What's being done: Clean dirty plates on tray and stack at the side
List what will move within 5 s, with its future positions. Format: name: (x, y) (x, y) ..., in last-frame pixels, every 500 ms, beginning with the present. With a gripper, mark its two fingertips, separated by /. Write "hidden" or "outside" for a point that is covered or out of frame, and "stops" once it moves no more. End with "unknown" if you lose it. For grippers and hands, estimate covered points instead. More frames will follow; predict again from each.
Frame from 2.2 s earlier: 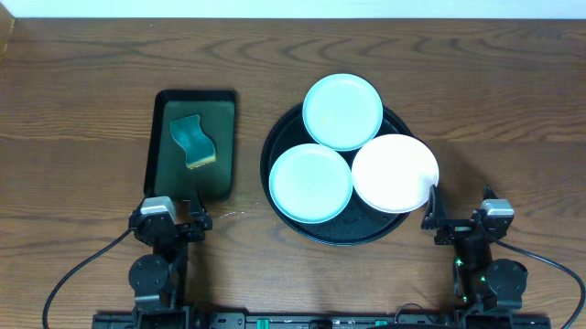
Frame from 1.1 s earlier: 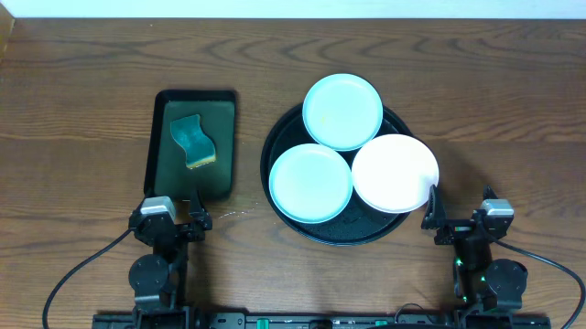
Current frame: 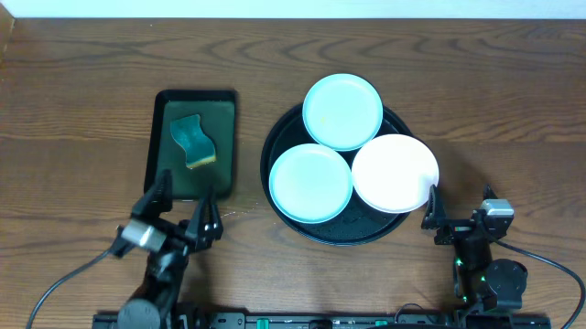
green and yellow sponge: (193, 142) (193, 142) (193, 142) (193, 142) (193, 142) (190, 143) (190, 143) (190, 141) (179, 124) (186, 137) (180, 117)
left gripper: (167, 171)/(211, 188) (182, 142)/(213, 160) (179, 138)/(207, 134) (172, 146)/(206, 128) (177, 146)/(211, 133) (182, 146)/(198, 140) (176, 145)/(211, 130) (180, 143)/(201, 135) (170, 129)/(189, 121) (177, 140)/(197, 133) (171, 122)/(191, 115)

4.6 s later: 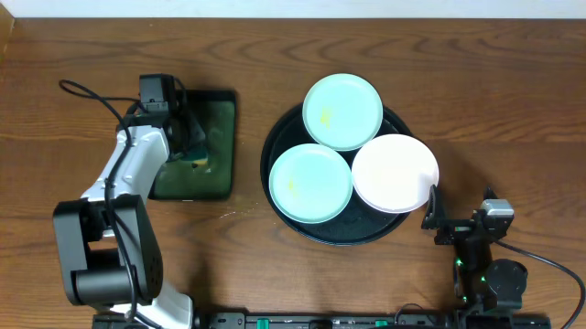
green and yellow sponge: (190, 144) (178, 110) (187, 135) (244, 156) (294, 172) (304, 177) stops
left gripper: (181, 146)/(201, 139) (168, 116)/(189, 109) (177, 139)/(196, 131) (235, 156)/(255, 150) (284, 170)/(305, 167) (287, 177)/(317, 173) (271, 165)/(303, 157) (255, 154)/(284, 145) (244, 154)/(273, 145) (233, 154)/(261, 145) (236, 155)/(265, 147)
right gripper: (433, 186)/(488, 186) (433, 186)/(488, 186) (433, 186)/(488, 186) (438, 180)/(497, 181) (445, 175)/(508, 174) (436, 181)/(455, 155) (430, 181)/(414, 142) (412, 174)/(397, 139) (378, 167)/(367, 139) (345, 161)/(337, 139) (339, 163)/(332, 144)

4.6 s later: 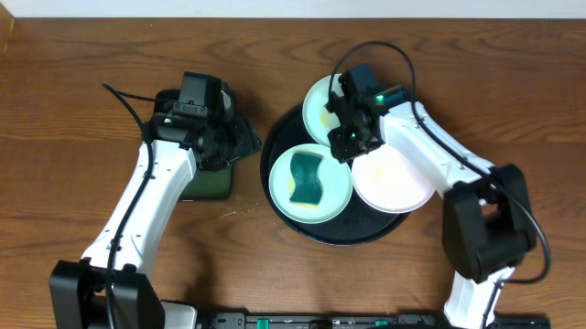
left gripper: (231, 154)/(259, 145) (238, 155)/(266, 148) (244, 157)/(273, 151) (261, 163)/(290, 160) (279, 173)/(310, 171) (282, 177)/(316, 176) (283, 179)/(315, 177) (288, 181)/(317, 180) (292, 183)/(318, 183) stops
right gripper: (338, 160)/(331, 139) (339, 164)/(332, 145) (341, 168)/(333, 152) (341, 169)/(334, 158) (341, 168)/(336, 162) stops

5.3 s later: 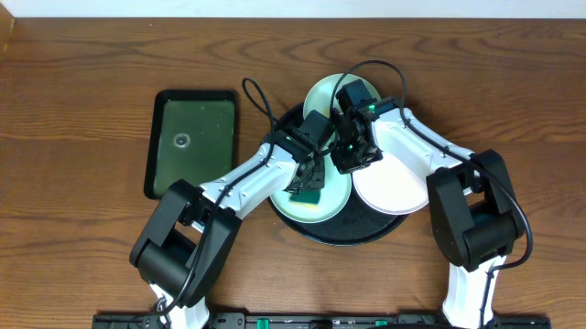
green and yellow sponge: (307, 182) (292, 176) (286, 170) (290, 169) (288, 179) (289, 183) (293, 183) (297, 183) (297, 180) (297, 176) (292, 180)
white plate: (396, 175) (390, 183) (388, 187) stops
left gripper: (295, 183)/(319, 184) (283, 175)/(304, 177) (278, 169)/(298, 168) (280, 171)/(301, 166) (278, 181)/(297, 175) (279, 186)/(298, 180) (284, 186)/(303, 180) (287, 186)/(307, 180) (287, 182)/(307, 177) (287, 179)/(308, 175) (278, 182)/(297, 179)

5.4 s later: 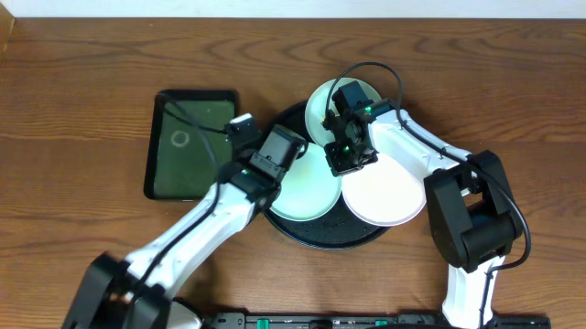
mint green plate: (300, 182) (313, 149) (312, 113) (308, 100) (307, 110) (368, 101) (460, 98) (471, 117) (463, 113) stops
left gripper: (256, 181)/(276, 179) (211, 171)/(233, 167) (170, 182)/(189, 173) (162, 185)/(180, 177) (163, 188)/(181, 179) stops
right gripper: (335, 172)/(331, 165) (345, 151)/(339, 144) (343, 124)/(337, 117) (337, 117)/(331, 110) (338, 121)/(333, 114) (409, 103)/(405, 96) (503, 115)/(500, 108) (506, 130)/(502, 123) (489, 112)/(480, 100) (447, 115)/(440, 104) (406, 118)/(401, 107)

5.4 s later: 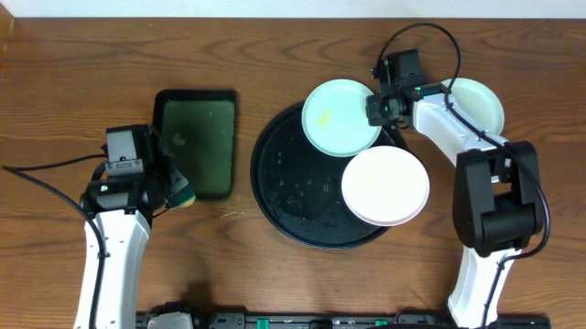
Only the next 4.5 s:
green and yellow sponge: (177, 187) (183, 172) (190, 157) (195, 151) (198, 148) (197, 148) (195, 147) (194, 143) (193, 140) (198, 151)
mint green plate: (342, 118) (328, 133) (315, 148) (304, 160) (296, 166) stops
left gripper: (167, 191)/(185, 182) (173, 177)/(190, 167) (179, 163)/(196, 152) (184, 156)/(200, 146) (186, 152)/(202, 141) (185, 151)/(200, 140) (183, 151)/(198, 140) (184, 150)/(199, 139) (185, 149)/(200, 138) (188, 156)/(204, 146)
right gripper: (373, 120)/(369, 110) (361, 131)/(357, 122) (349, 143)/(345, 135) (338, 153)/(334, 146) (330, 158)/(326, 151) stops

